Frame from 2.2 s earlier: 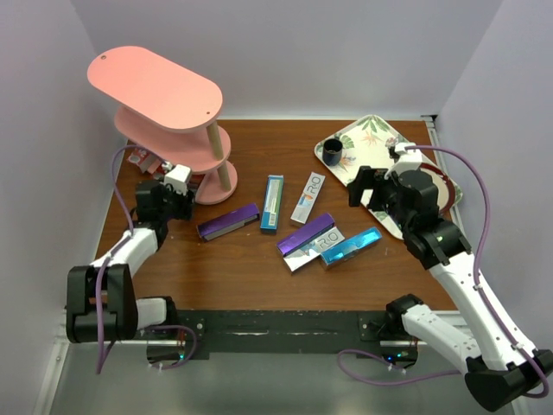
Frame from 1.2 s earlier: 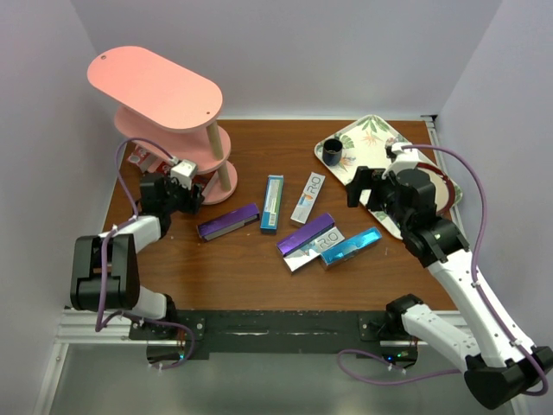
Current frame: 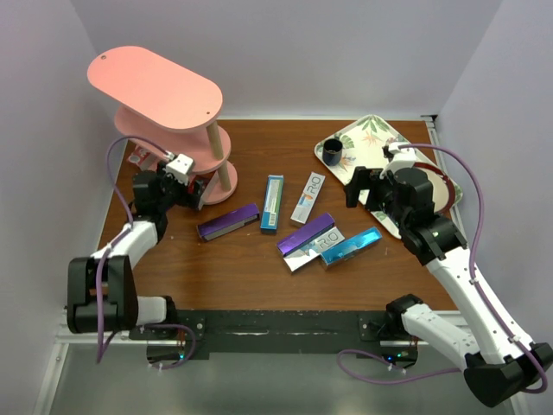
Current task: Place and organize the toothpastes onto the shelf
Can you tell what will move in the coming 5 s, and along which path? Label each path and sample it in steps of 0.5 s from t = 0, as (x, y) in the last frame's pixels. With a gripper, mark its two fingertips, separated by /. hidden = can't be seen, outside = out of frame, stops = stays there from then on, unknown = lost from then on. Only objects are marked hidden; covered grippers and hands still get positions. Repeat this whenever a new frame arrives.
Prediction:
purple toothpaste box: (228, 222) (228, 222) (228, 222) (228, 222) (229, 222) (229, 223) (234, 228) (241, 233) (246, 234) stops
robot's left gripper: (181, 177)/(203, 189) (189, 184)/(211, 199) (200, 188)/(221, 207) (209, 196)/(229, 218) (217, 206)/(235, 226) (214, 213)/(232, 231) (225, 218)/(244, 235) (241, 224)/(264, 235) (226, 248)/(252, 252) (225, 259)/(246, 262) (230, 256)/(246, 259)
robot's right gripper: (346, 187)/(378, 185) (344, 188)/(376, 185) (342, 189)/(373, 186) (339, 191)/(370, 187) (336, 195)/(366, 190) stops

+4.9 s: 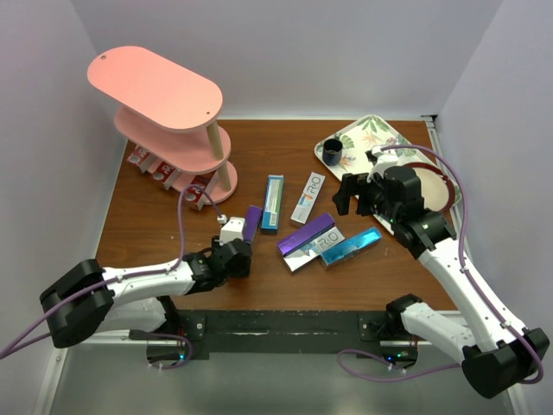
purple toothpaste box: (248, 234) (248, 231) (244, 211) (212, 193) (180, 170) (153, 136) (143, 120) (141, 116) (141, 114) (138, 111) (136, 109)
robot's left gripper: (229, 257)/(247, 260) (231, 255)/(244, 257) (231, 234)/(244, 238) (195, 223)/(210, 224) (164, 200)/(179, 199) (139, 166)/(153, 165) (131, 138)/(145, 140) (121, 135)/(133, 139) (122, 131)/(136, 136) (114, 126)/(129, 131) (115, 119)/(130, 124)
robot's right gripper: (334, 197)/(364, 192) (334, 197)/(364, 192) (334, 198)/(363, 193) (334, 198)/(363, 193) (334, 198)/(364, 192) (329, 200)/(357, 193) (329, 200)/(356, 192) stops

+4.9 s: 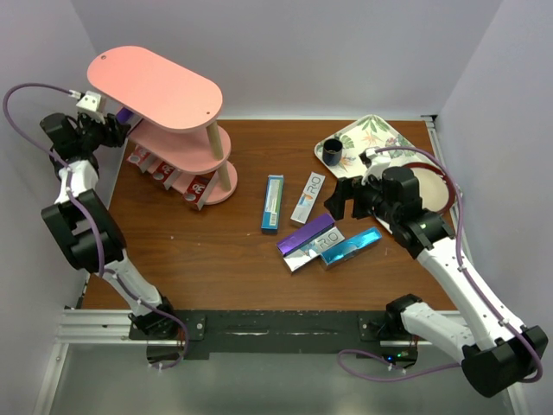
robot's left gripper: (114, 120)/(129, 125) (111, 115)/(133, 124) (103, 133)/(133, 137) (111, 161)/(144, 156) (98, 155)/(126, 140) (95, 144)/(122, 130) (92, 142)/(119, 127) (89, 149)/(118, 133) (136, 152)/(169, 148) (207, 206)/(230, 219) (256, 228)/(276, 245)
robot's right gripper: (326, 202)/(353, 195) (325, 203)/(353, 196) (325, 203)/(352, 196) (327, 203)/(354, 196) (328, 206)/(355, 199) (329, 207)/(357, 199) (330, 206)/(358, 199) (330, 206)/(358, 199) (330, 207)/(358, 200) (331, 210)/(359, 205) (331, 217)/(359, 214)

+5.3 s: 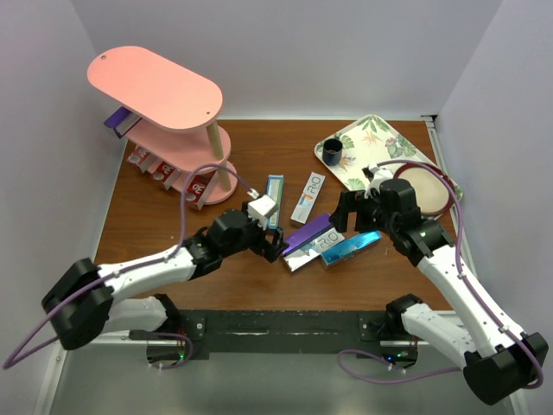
purple toothpaste box: (306, 235) (306, 235) (306, 235) (306, 235) (305, 234) (300, 231) (271, 215) (229, 191) (197, 173) (177, 157) (164, 143)
robot's left gripper: (267, 226)/(288, 244) (275, 226)/(295, 246) (277, 230)/(292, 244) (280, 240)/(291, 254) (285, 243)/(293, 252) (279, 241)/(286, 250) (251, 232)/(261, 239) (212, 213)/(224, 218) (181, 200)/(196, 203) (166, 183)/(180, 186) (149, 158)/(163, 162)
robot's right gripper: (331, 218)/(358, 214) (332, 221)/(360, 218) (332, 223)/(360, 219) (332, 223)/(360, 220) (332, 224)/(360, 220) (332, 224)/(359, 220) (334, 222)/(362, 217) (337, 222)/(365, 217) (340, 225)/(369, 219) (341, 225)/(369, 218) (334, 231)/(361, 221)

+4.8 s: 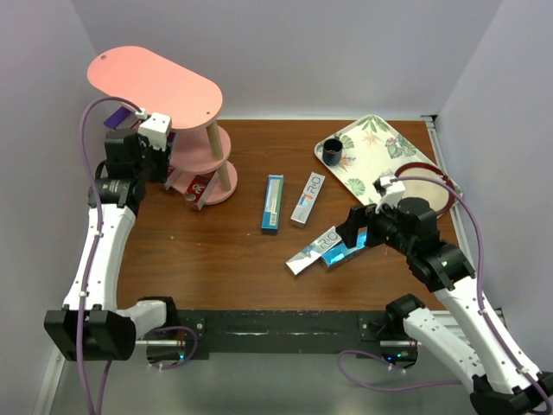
purple toothpaste box: (166, 146) (159, 137) (164, 136) (161, 131) stops
robot's left gripper: (152, 160)/(166, 164) (142, 158)/(155, 162) (147, 157)/(159, 163) (140, 151)/(153, 157) (141, 144)/(154, 151) (137, 138)/(155, 145) (113, 135)/(149, 138) (122, 164)/(149, 152) (134, 160)/(156, 146) (139, 156)/(159, 142) (136, 148)/(157, 134)
robot's right gripper: (337, 228)/(365, 220) (330, 236)/(357, 224) stops

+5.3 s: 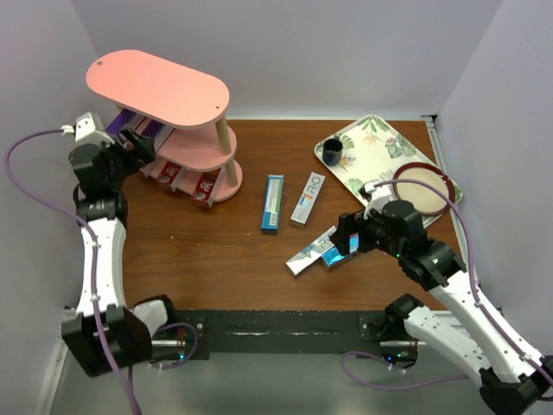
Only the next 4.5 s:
robot's left gripper: (126, 152)/(152, 140) (182, 182)/(212, 187) (190, 194)/(219, 203) (191, 193)/(221, 205) (194, 194)/(224, 207) (210, 198)/(235, 213) (252, 208)/(272, 224) (278, 218)/(300, 238) (285, 216)/(309, 231) (294, 212)/(308, 220)
robot's right gripper: (331, 237)/(358, 226) (323, 223)/(353, 222) (304, 186)/(332, 193) (302, 183)/(326, 192) (311, 188)/(323, 193) (311, 189)/(322, 197) (313, 179)/(320, 188) stops

